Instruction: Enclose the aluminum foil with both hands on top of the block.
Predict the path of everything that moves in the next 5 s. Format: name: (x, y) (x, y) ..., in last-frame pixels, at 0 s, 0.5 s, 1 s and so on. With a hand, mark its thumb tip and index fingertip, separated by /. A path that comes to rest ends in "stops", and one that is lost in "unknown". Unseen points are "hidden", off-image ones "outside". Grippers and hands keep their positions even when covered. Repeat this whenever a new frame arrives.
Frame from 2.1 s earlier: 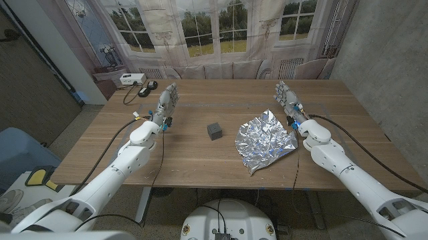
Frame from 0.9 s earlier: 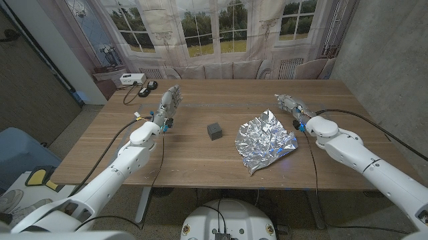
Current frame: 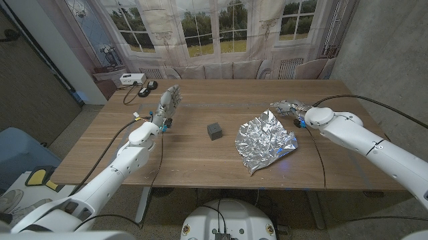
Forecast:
crumpled aluminum foil sheet: (264, 141) (264, 141) (264, 142) (264, 144) (266, 146) (265, 144) (259, 138) (251, 134) (243, 131) (232, 128) (223, 127)
left robot hand: (180, 97)/(178, 85) (180, 97)/(177, 85) (179, 97)/(176, 85) (179, 97)/(175, 85) (179, 97)/(175, 85) (179, 96)/(175, 85) (179, 96)/(176, 84) (179, 95)/(176, 83) (178, 96)/(174, 84) (175, 97)/(171, 85) (173, 98)/(168, 86)
right robot hand: (276, 111)/(270, 105) (274, 113)/(267, 108) (272, 115)/(265, 111) (271, 116)/(266, 114) (272, 115)/(268, 115) (270, 110)/(268, 110) (268, 104)/(265, 102) (261, 99)/(257, 97) (250, 94)/(246, 93) (238, 91)/(233, 90) (227, 90)/(222, 88)

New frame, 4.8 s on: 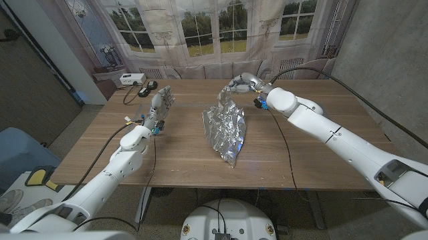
crumpled aluminum foil sheet: (225, 127) (221, 126) (218, 126) (215, 126) stops
left robot hand: (174, 98)/(169, 86) (172, 99)/(167, 86) (170, 99)/(166, 87) (169, 100)/(164, 87) (169, 99)/(164, 87) (169, 99)/(164, 87) (169, 99)/(165, 87) (172, 96)/(167, 83) (176, 91)/(177, 80) (184, 89)/(186, 81) (194, 92)/(196, 83)
right robot hand: (230, 89)/(225, 88) (223, 90)/(218, 89) (215, 92)/(211, 90) (208, 93)/(203, 91) (204, 94)/(199, 93) (202, 98)/(197, 95) (199, 101)/(194, 95) (199, 102)/(195, 96) (203, 101)/(201, 97) (210, 105)/(206, 101) (214, 110)/(210, 105)

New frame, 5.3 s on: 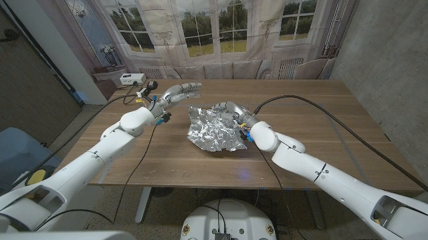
left robot hand: (200, 95)/(202, 84) (207, 105)/(210, 91) (207, 112)/(215, 99) (204, 117)/(216, 103) (202, 119)/(213, 107) (201, 122)/(210, 111) (200, 122)/(209, 110) (201, 120)/(209, 108) (204, 128)/(209, 113) (208, 128)/(213, 113) (209, 127)/(213, 114)
right robot hand: (216, 114)/(212, 108) (217, 119)/(213, 112) (216, 121)/(211, 115) (217, 123)/(210, 116) (220, 124)/(213, 116) (223, 124)/(216, 115) (225, 126)/(218, 116) (227, 127)/(220, 117) (228, 128)/(223, 116) (224, 127)/(225, 116) (225, 125)/(223, 115)

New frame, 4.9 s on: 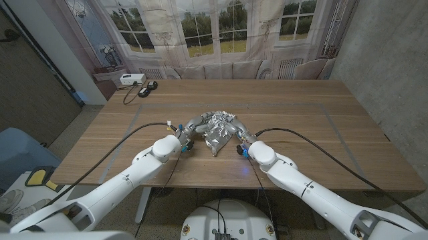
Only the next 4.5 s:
left robot hand: (209, 127)/(213, 114) (210, 127)/(214, 114) (211, 127)/(215, 114) (211, 124)/(214, 110) (210, 120)/(212, 104) (209, 117)/(211, 98) (211, 108)/(206, 91) (208, 102)/(200, 83) (200, 95)/(191, 75) (192, 87)/(182, 66)
right robot hand: (225, 125)/(223, 115) (225, 125)/(223, 114) (225, 124)/(223, 114) (226, 122)/(224, 110) (228, 120)/(224, 106) (230, 118)/(225, 102) (225, 108)/(227, 97) (226, 99)/(230, 90) (230, 90)/(234, 81) (233, 80)/(239, 71)

